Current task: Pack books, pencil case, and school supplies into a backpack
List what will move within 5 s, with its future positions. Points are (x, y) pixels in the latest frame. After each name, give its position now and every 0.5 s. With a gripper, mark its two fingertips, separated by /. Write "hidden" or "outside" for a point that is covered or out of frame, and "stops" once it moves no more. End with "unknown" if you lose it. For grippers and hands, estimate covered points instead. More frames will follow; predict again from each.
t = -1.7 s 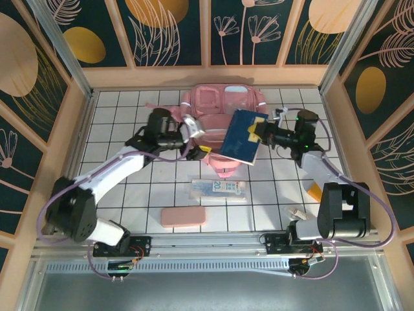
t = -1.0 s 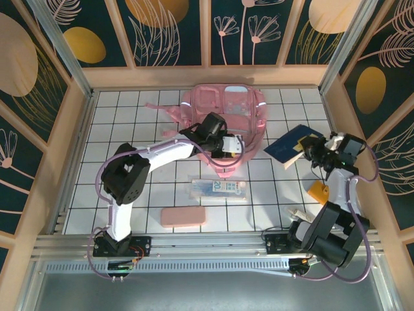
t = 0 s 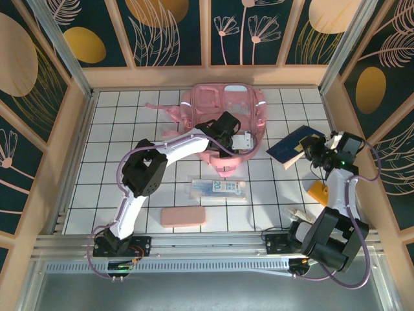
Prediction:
dark blue book: (295, 146) (294, 146) (294, 146) (279, 148) (259, 155) (239, 143) (232, 133) (234, 136) (234, 136) (232, 135) (232, 128)
pink backpack: (224, 126) (224, 125) (224, 125) (224, 126) (224, 126) (234, 135) stops
robot's left gripper: (237, 146)/(237, 151) (242, 132)/(244, 141) (241, 141)/(244, 151) (244, 143)/(244, 143) (247, 110)/(247, 110) (257, 104)/(257, 104) stops
robot's right gripper: (302, 138)/(302, 140) (300, 139)/(300, 140) (300, 138)/(301, 139) (291, 138)/(291, 139) (265, 146)/(265, 147) (245, 134)/(246, 135) (236, 125)/(237, 127) (245, 123)/(250, 131) (238, 141)/(244, 149) (234, 146)/(238, 151) (244, 136)/(244, 136)

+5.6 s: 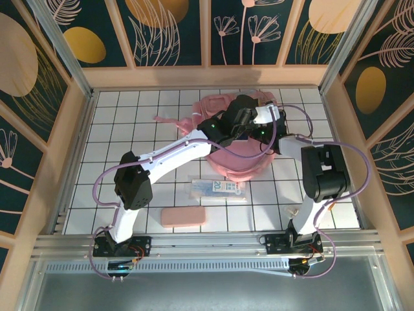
robot's left gripper: (258, 103)/(258, 103) (257, 102)/(257, 102) (258, 102)/(258, 103) (257, 105)/(257, 105) (251, 112)/(251, 112) (249, 124)/(254, 138) (198, 116)/(208, 120) (185, 132)/(185, 132) (179, 136)/(182, 136) (186, 142)/(191, 145) (190, 141)/(195, 146)
robot's right gripper: (247, 124)/(252, 126) (237, 139)/(238, 139) (244, 137)/(245, 137) (244, 131)/(249, 132) (258, 145)/(267, 150) (292, 133)/(301, 143) (273, 131)/(280, 136) (215, 127)/(224, 125) (186, 123)/(197, 121) (191, 121)/(193, 121) (193, 118)/(193, 118)

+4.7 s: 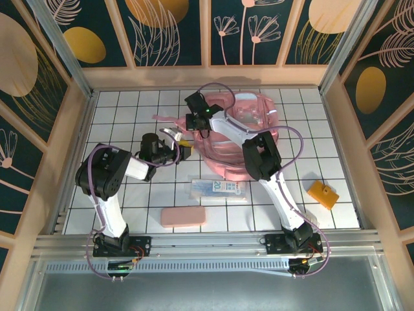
pink backpack: (234, 132) (233, 134) (228, 138) (228, 139) (228, 140) (228, 139) (228, 136) (227, 133) stops
robot's left gripper: (188, 143)/(193, 146) (191, 141)/(196, 146) (194, 145)/(195, 146) (193, 147)/(197, 152) (194, 145)/(196, 148) (195, 146)/(195, 146) (196, 148)/(196, 148) (203, 157)/(203, 157) (209, 163)/(209, 163) (204, 158)/(204, 158) (203, 157)/(203, 157)
robot's right gripper: (191, 121)/(191, 121) (192, 118)/(192, 118) (187, 126)/(187, 126) (186, 127)/(186, 127) (187, 129)/(187, 129) (188, 128)/(188, 128) (187, 123)/(187, 123) (185, 117)/(185, 117) (184, 113)/(191, 113) (190, 131)/(199, 127) (192, 141)/(193, 141)

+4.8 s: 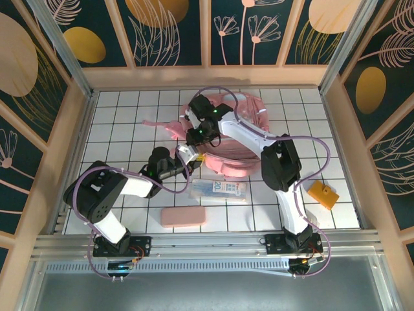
pink backpack: (225, 132) (225, 130) (225, 127) (226, 125) (224, 127) (223, 126) (222, 126) (217, 121) (216, 123) (215, 126) (214, 129)
robot's left gripper: (204, 156)/(204, 156) (200, 158)/(200, 158) (205, 160)/(205, 160) (207, 159)/(207, 159) (199, 159)/(199, 159) (197, 162)/(197, 162) (195, 162)/(196, 162) (209, 162)/(210, 162) (207, 163)/(207, 163) (205, 167)/(205, 167) (203, 169)/(203, 170)
robot's right gripper: (189, 141)/(196, 137) (189, 139)/(189, 139) (184, 122)/(184, 122) (181, 113)/(185, 114) (187, 122)/(194, 120) (181, 144)/(188, 141) (178, 137)/(178, 137) (172, 117)/(172, 117) (179, 115)/(185, 116) (193, 137)/(200, 133) (174, 151)/(177, 149)

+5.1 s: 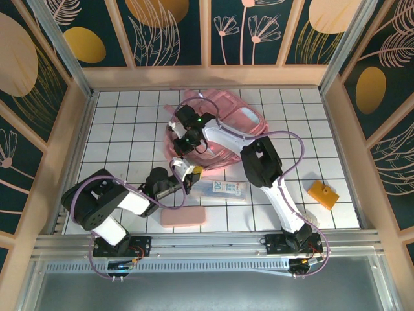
pink backpack: (214, 130) (203, 130) (202, 130) (217, 125) (221, 125) (223, 125) stops
robot's left gripper: (202, 170)/(202, 170) (213, 174)/(213, 174) (224, 174)/(224, 174) (191, 148)/(195, 158) (189, 148)/(189, 159) (200, 150)/(197, 160) (199, 158)/(199, 158) (203, 154)/(203, 154) (203, 155)/(203, 155) (199, 156)/(199, 156) (202, 160)/(202, 160)
robot's right gripper: (175, 150)/(175, 150) (160, 137)/(160, 137) (160, 132)/(160, 132) (177, 131)/(177, 131) (194, 132)/(201, 133) (220, 153)/(227, 154) (212, 168)/(219, 166) (213, 164)/(220, 162) (216, 161)/(216, 161) (228, 163)/(228, 163) (215, 164)/(221, 159)

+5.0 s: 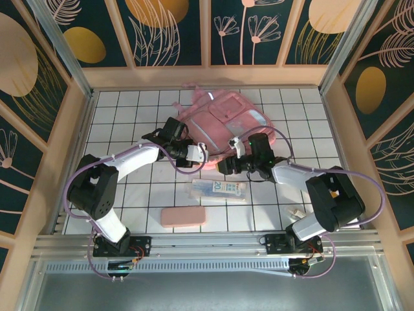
pink backpack: (224, 128) (224, 128) (224, 128) (224, 128) (223, 128) (221, 128) (217, 129) (214, 130) stops
robot's left gripper: (202, 160)/(202, 160) (203, 161)/(203, 161) (204, 160)/(204, 160) (204, 160)/(204, 160) (203, 160)/(203, 160) (199, 162)/(199, 162) (199, 163)/(199, 163) (197, 169)/(197, 169) (196, 163)/(196, 163) (196, 165)/(196, 165) (195, 167)/(195, 167)
robot's right gripper: (215, 164)/(221, 159) (215, 163)/(218, 161) (214, 162)/(216, 161) (215, 160)/(218, 159) (211, 160)/(211, 160) (233, 159)/(233, 159) (241, 155)/(245, 155) (241, 142)/(247, 137) (225, 152)/(226, 149) (222, 150)/(222, 148) (221, 154)/(221, 152)

